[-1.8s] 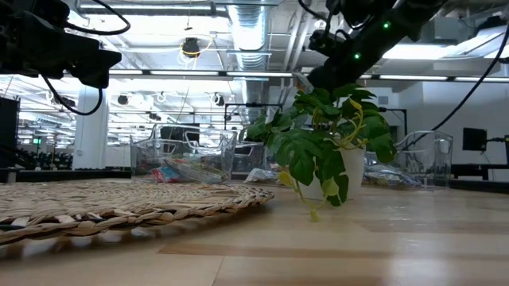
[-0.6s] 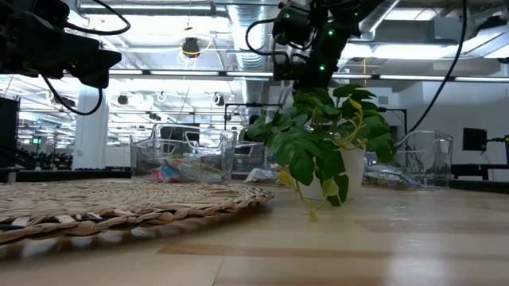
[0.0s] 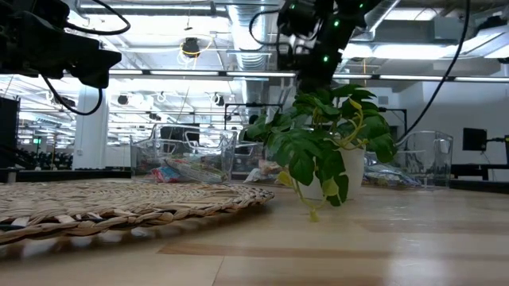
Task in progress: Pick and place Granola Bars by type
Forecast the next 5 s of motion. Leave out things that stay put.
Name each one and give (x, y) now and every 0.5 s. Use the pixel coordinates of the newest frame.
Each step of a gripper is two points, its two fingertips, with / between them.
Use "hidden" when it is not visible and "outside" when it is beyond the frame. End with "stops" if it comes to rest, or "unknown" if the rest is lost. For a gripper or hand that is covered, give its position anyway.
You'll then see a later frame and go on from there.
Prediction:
robot's right gripper: (299, 123)/(298, 118) (309, 93)/(316, 90) (325, 45)/(330, 57) outside outside outside outside outside outside (426, 95)/(427, 97) (357, 46)/(359, 47)

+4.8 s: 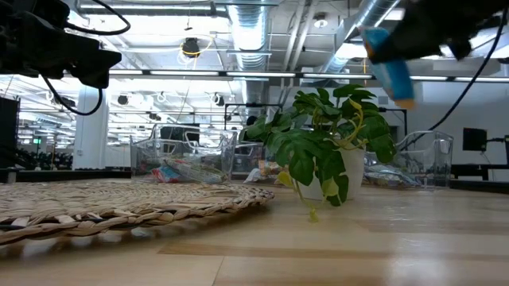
blue granola bar: (390, 68) (360, 75) (329, 83) (291, 105) (288, 131) (281, 147) (271, 157) (266, 163) stops
robot's right gripper: (375, 61)/(377, 62) (347, 46)/(351, 47) (324, 78)/(326, 77) (280, 105)/(281, 104) (291, 130)/(291, 128) (290, 132)/(290, 125) (297, 109)/(297, 105) (386, 44)/(368, 66) (472, 28)/(432, 56) (484, 27)/(440, 49) (447, 52)/(418, 66)

